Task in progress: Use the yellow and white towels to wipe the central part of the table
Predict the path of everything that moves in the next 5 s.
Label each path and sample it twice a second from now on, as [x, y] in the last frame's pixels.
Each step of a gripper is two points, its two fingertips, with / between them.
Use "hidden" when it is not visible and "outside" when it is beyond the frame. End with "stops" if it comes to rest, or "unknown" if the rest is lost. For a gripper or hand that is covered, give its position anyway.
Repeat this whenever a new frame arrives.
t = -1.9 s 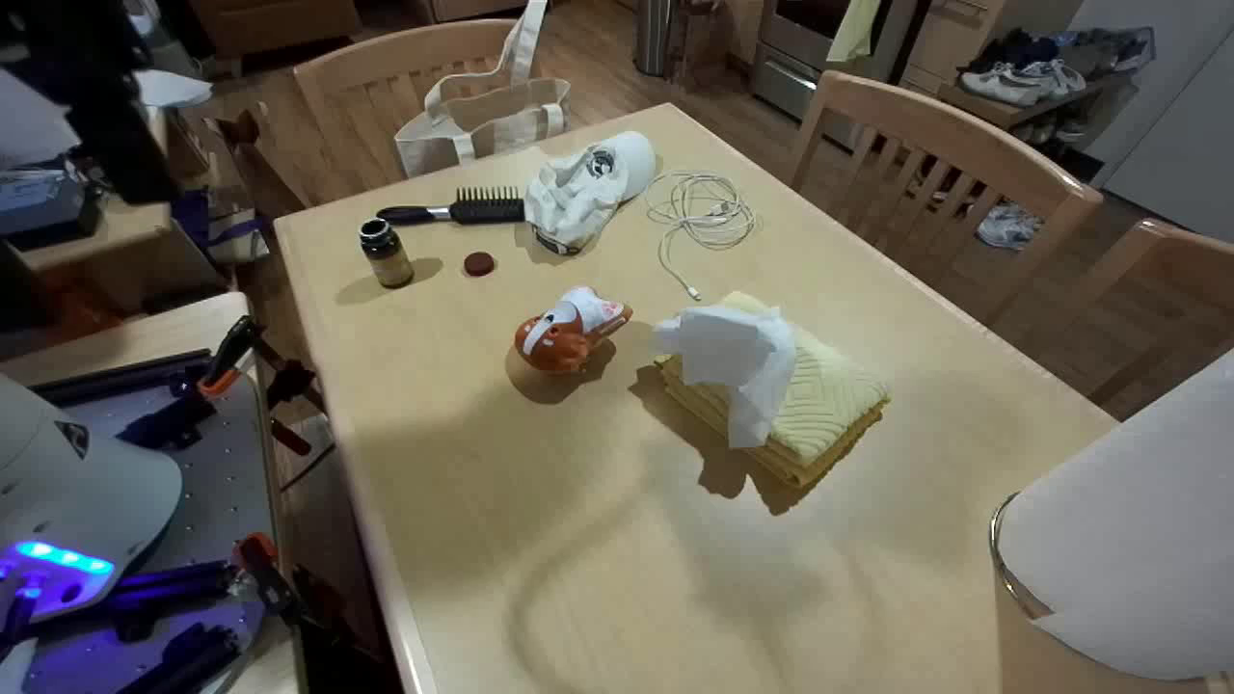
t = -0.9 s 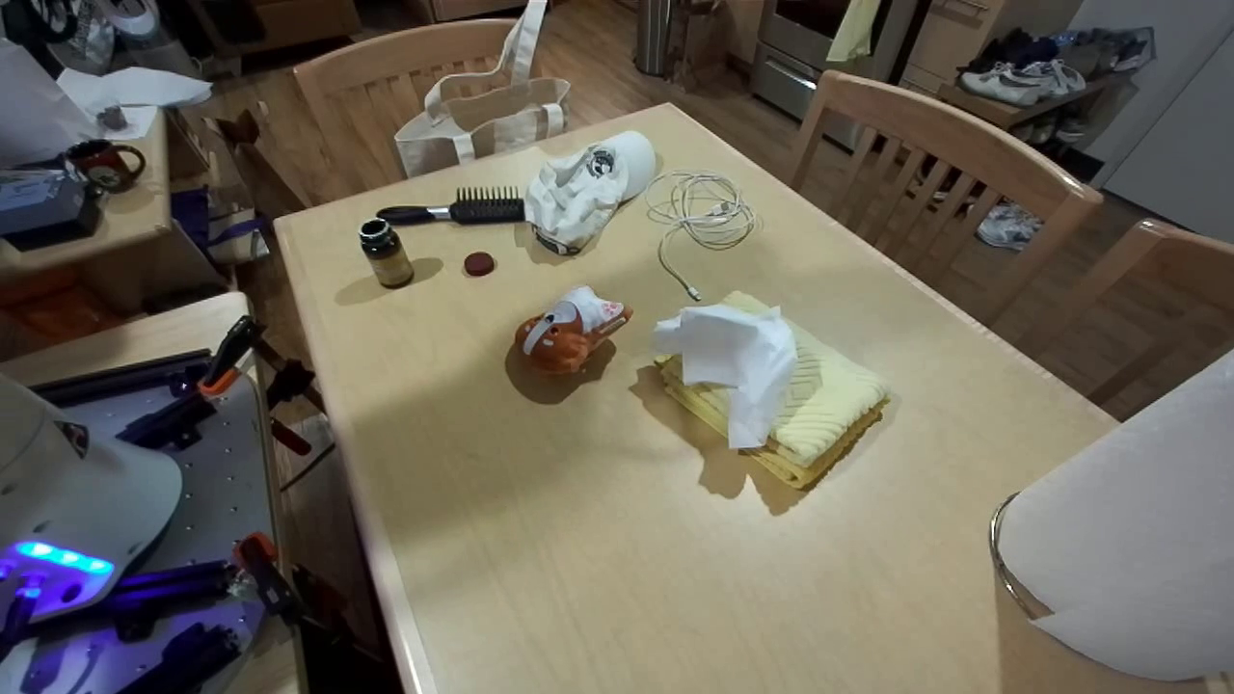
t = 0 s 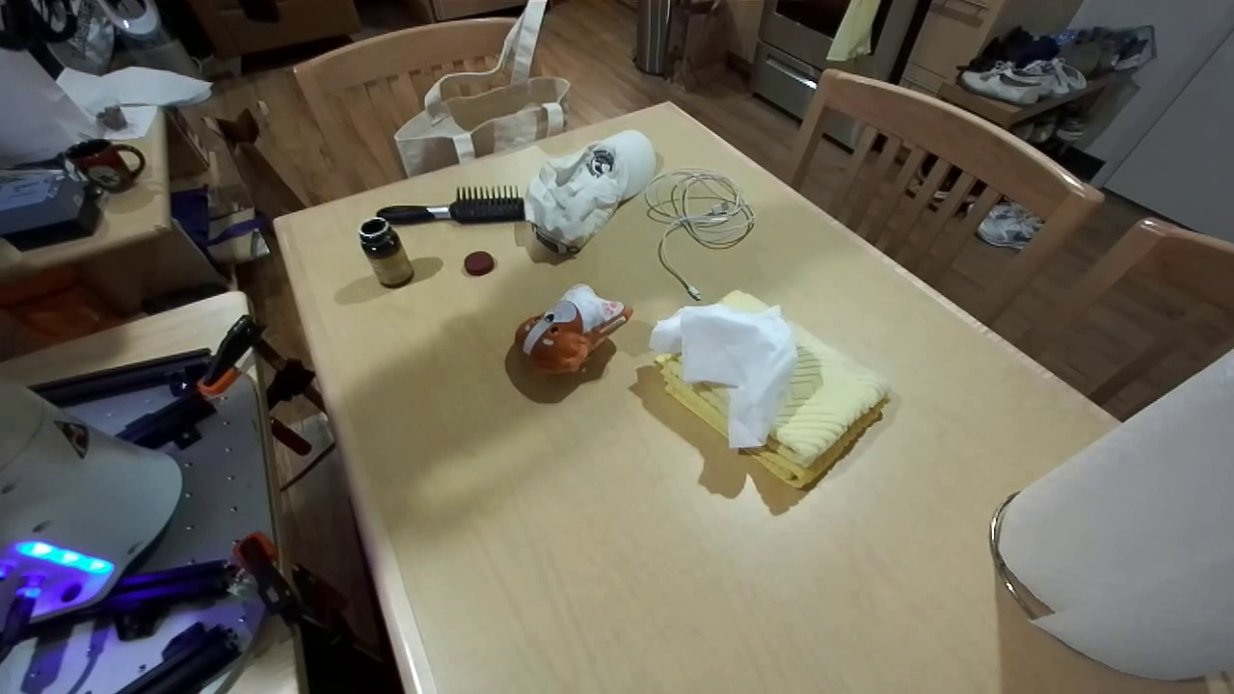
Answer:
gripper: [270, 19]/outside [344, 20]/outside [347, 13]/outside [397, 4]/outside [503, 14]/outside [516, 42]/[589, 7] [605, 117]/[684, 96] [635, 158]/[709, 140] [634, 226]/[713, 229] [673, 279]/[739, 284] [700, 296]/[759, 294]

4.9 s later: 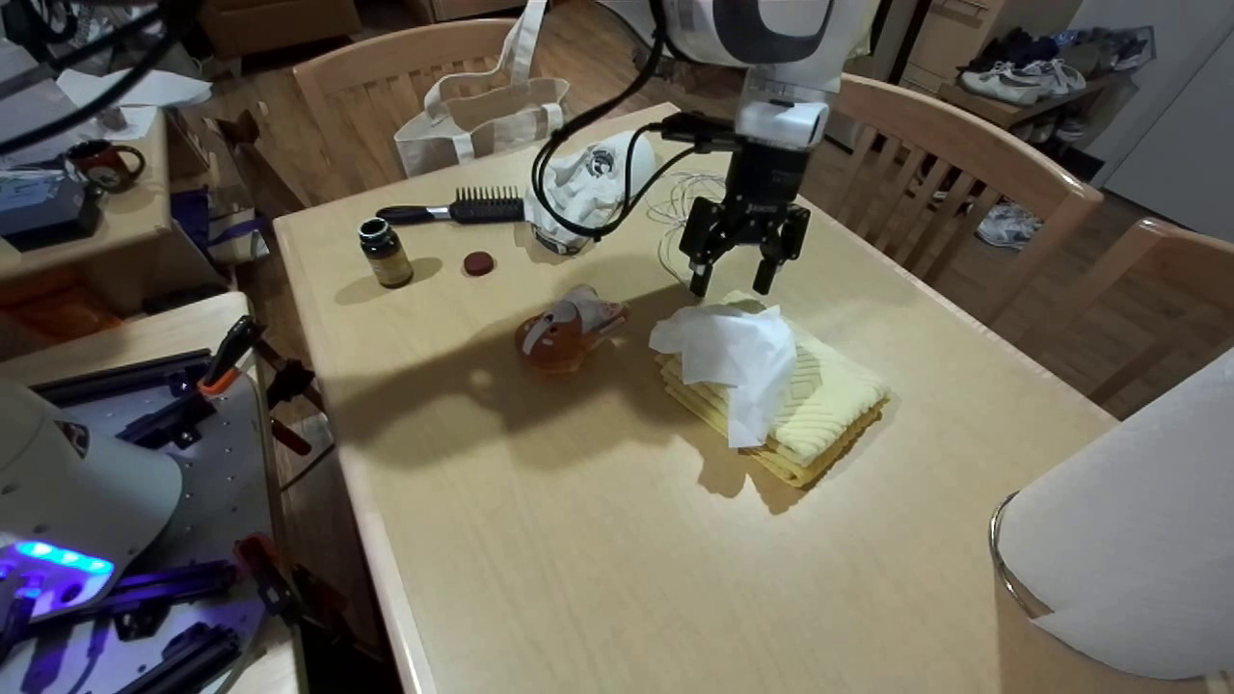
folded yellow towel: [775, 391] [775, 391] [780, 405] [772, 426] [742, 455] [731, 455] [728, 445] [711, 438] [674, 427] [623, 435] [558, 452]
white paper towel: [735, 362] [735, 362] [738, 377] [727, 395] [689, 412] [678, 401] [681, 383] [671, 373] [647, 360] [608, 358] [555, 366]
gripper: [699, 294]/[758, 293] [705, 299]/[759, 293] [713, 371]/[755, 361] [705, 376]/[728, 372] [674, 398]/[682, 398] [675, 383]/[675, 383] [706, 371]/[706, 371] [705, 371]/[705, 371] [695, 375]/[695, 375] [660, 383]/[660, 383] [613, 403]/[613, 403]

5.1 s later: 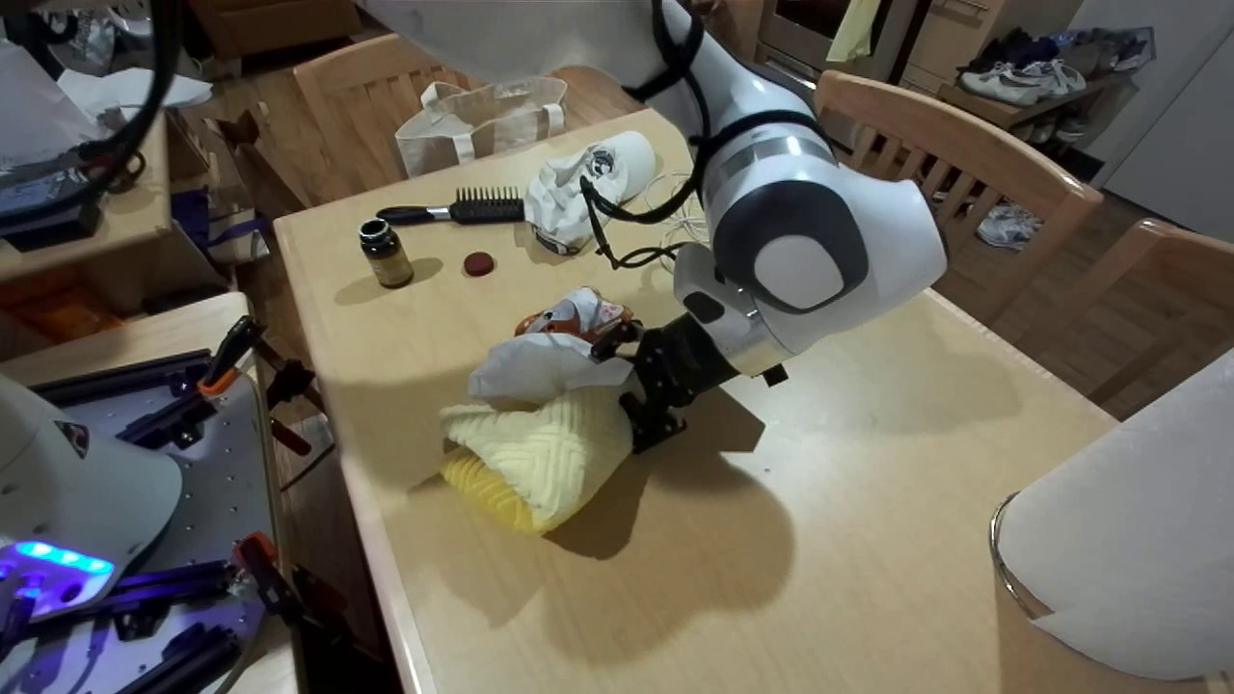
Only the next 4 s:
folded yellow towel: [540, 457] [500, 444] [557, 386] [585, 373] [614, 360] [631, 350] [626, 353] [619, 372] [607, 393]
white paper towel: [540, 368] [510, 352] [560, 305] [581, 296] [603, 287] [618, 280] [621, 283] [624, 299] [621, 318]
orange and white plush toy: [569, 332] [565, 326] [567, 293] stops
gripper: [595, 410]/[595, 410] [553, 400]/[553, 400] [614, 337]/[614, 337] [679, 332]/[679, 332] [682, 327]/[689, 337] [660, 282]/[674, 294] [671, 300]/[678, 308] [677, 330]/[682, 339] [674, 358]/[677, 368]

